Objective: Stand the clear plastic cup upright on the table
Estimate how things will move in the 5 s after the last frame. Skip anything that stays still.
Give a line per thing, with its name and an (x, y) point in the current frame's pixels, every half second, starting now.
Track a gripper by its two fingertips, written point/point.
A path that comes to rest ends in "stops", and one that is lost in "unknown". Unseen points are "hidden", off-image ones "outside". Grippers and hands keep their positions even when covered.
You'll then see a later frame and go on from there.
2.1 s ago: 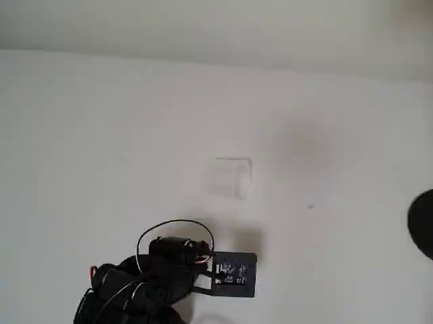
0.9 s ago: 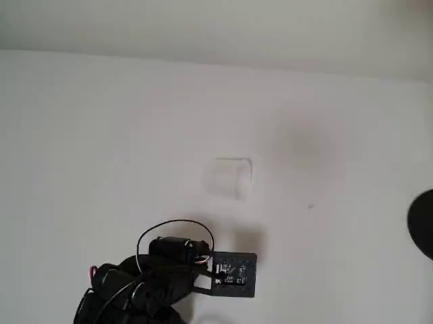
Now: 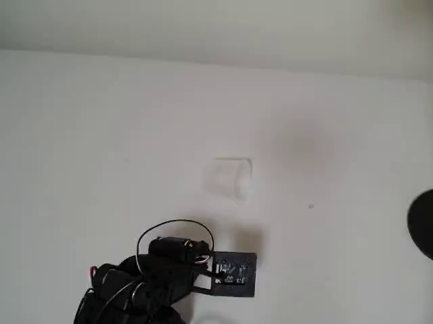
clear plastic cup: (229, 178) (229, 178) (229, 178) hidden hidden hidden hidden hidden (250, 182) stops
black robot gripper: (192, 254)/(192, 265) (200, 223)/(202, 243) (211, 150)/(213, 213) (237, 151)/(226, 209) (229, 144)/(227, 198) (215, 108)/(241, 144) (214, 131)/(253, 157) (213, 154)/(265, 170) (212, 177)/(277, 184) (210, 178)/(250, 201) (207, 180)/(223, 219)

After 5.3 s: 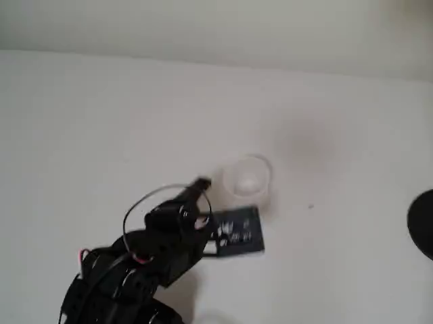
black robot gripper: (205, 181)/(207, 229) (196, 233)/(196, 256) (191, 253)/(191, 265) stops

